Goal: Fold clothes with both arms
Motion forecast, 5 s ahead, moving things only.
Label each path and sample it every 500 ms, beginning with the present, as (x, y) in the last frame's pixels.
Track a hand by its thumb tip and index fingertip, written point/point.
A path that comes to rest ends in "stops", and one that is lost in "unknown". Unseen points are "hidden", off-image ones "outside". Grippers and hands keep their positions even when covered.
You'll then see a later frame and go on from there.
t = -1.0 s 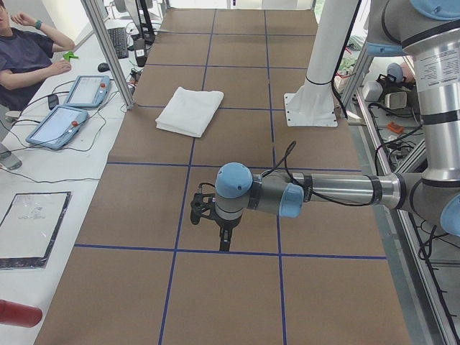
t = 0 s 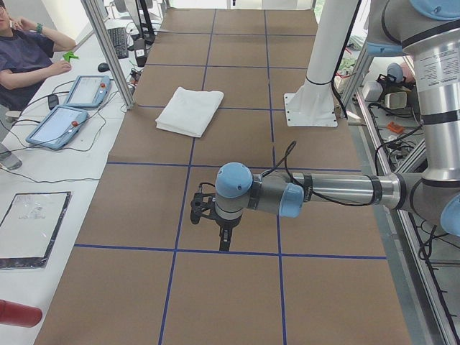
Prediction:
reacher tool with green handle: (83, 42) (83, 42) (83, 42) (83, 42) (83, 42) (83, 42) (83, 42) (78, 38) (66, 30) (54, 23) (88, 43)
hand (with wristwatch) on the left: (13, 27)/(10, 19) (14, 25)/(11, 19) (14, 23)/(11, 18) (15, 22)/(11, 17) (15, 22)/(11, 18) (15, 22)/(11, 19) (17, 23)/(13, 18) (18, 23)/(15, 18) (19, 23)/(16, 18) (20, 23)/(17, 17) (25, 22)/(22, 16)
hand on the right: (65, 60)/(71, 65) (65, 60)/(71, 65) (65, 60)/(71, 65) (65, 60)/(71, 65) (65, 60)/(71, 65) (67, 59)/(73, 63) (71, 56)/(78, 59) (69, 52)/(76, 56) (60, 49)/(67, 54) (51, 46)/(57, 51) (60, 57)/(66, 61)

